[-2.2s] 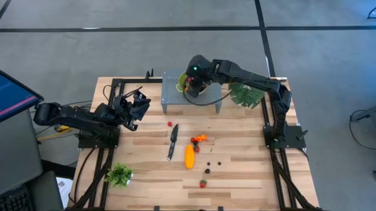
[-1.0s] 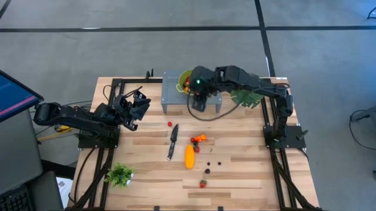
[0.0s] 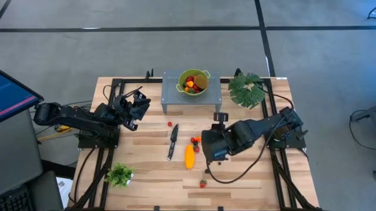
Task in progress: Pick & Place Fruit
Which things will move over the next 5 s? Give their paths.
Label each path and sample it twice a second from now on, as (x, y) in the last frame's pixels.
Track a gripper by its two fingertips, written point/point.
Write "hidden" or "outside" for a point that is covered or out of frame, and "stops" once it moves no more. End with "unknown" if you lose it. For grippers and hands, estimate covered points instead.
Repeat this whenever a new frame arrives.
robot's right gripper: (210, 135)/(211, 131) (224, 121)/(225, 118) (232, 130)/(233, 127) (217, 143)/(217, 141) (217, 158)/(218, 155) (220, 168)/(221, 161) (218, 168)/(220, 161) (219, 165)/(219, 163) (206, 166)/(206, 164) (181, 120)/(181, 118) (187, 77)/(188, 76)

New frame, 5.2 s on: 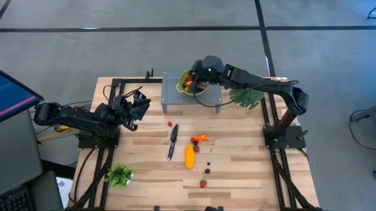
orange fruit with stem: (203, 137) (203, 137) (203, 137) hidden (203, 137) (203, 137) (203, 137) hidden hidden hidden (186, 119)
robot's right gripper: (189, 74)/(190, 72) (188, 74)/(192, 70) (183, 96)/(186, 89) (190, 141)/(190, 135) (195, 155)/(195, 150) (206, 138)/(208, 134) (202, 138)/(205, 130) (202, 142)/(204, 134) (202, 140)/(203, 137) (196, 141)/(197, 137) (182, 116)/(183, 112)

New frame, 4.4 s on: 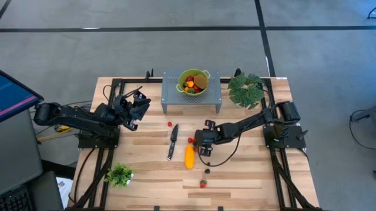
orange fruit with stem: hidden (186, 123) (187, 104) (188, 86) (190, 73) stops
robot's right gripper: (200, 141)/(200, 137) (184, 126)/(185, 121) (184, 85)/(186, 81) (188, 74)/(190, 71) (187, 75)/(190, 70) (185, 82)/(190, 74) (192, 125)/(195, 119) (189, 165)/(192, 161) (201, 176)/(204, 174) (203, 172)/(209, 168) (202, 173)/(209, 169)

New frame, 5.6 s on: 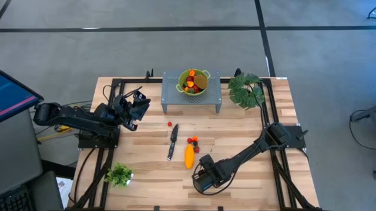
robot's right gripper: (203, 175)/(209, 172) (203, 170)/(208, 168) (205, 167)/(210, 165) (206, 164)/(211, 162) (206, 163)/(210, 161) (206, 162)/(210, 161) (207, 162)/(209, 161) (201, 159)/(203, 158) (188, 137)/(189, 135) (192, 106)/(193, 104) (196, 86)/(197, 84)

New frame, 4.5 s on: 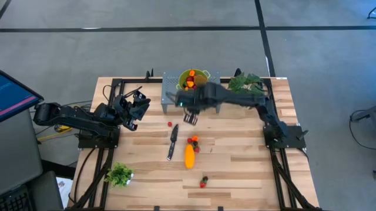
robot's left gripper: (150, 100)/(149, 104) (150, 100)/(149, 104) (150, 100)/(149, 104) (150, 100)/(149, 104) (150, 100)/(149, 104) (150, 100)/(149, 104) (150, 100)/(149, 104) (150, 100)/(149, 104) (150, 100)/(148, 104) (161, 124)/(160, 129) (165, 133)/(163, 140)
robot's right gripper: (192, 106)/(193, 104) (196, 86)/(197, 84) (192, 91)/(194, 88) (197, 92)/(200, 87) (197, 99)/(197, 97) (213, 113)/(213, 113) (234, 127)/(234, 127) (252, 120)/(252, 119) (257, 116)/(257, 116) stops

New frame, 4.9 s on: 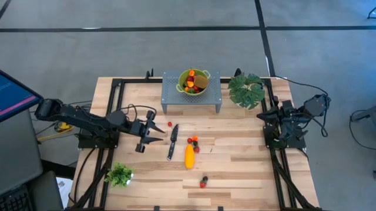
robot's left gripper: (165, 133)/(163, 139) (168, 128)/(167, 139) (174, 125)/(174, 135) (169, 118)/(170, 126) (168, 119)/(168, 126) (170, 121)/(170, 129) (169, 120)/(169, 127) (171, 122)/(171, 129) (172, 123)/(172, 129) (172, 124)/(172, 128) (174, 121)/(174, 125)

